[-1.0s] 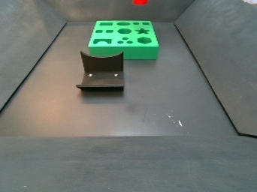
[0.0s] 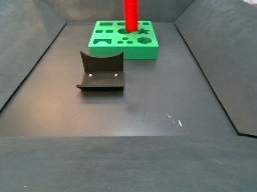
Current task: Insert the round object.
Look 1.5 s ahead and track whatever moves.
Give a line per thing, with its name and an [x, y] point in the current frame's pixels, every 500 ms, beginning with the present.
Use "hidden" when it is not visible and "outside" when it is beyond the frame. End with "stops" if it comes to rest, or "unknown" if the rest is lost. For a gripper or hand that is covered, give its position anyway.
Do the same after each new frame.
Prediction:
red cylinder peg: [131, 14] [127, 15] [124, 15] [124, 18]

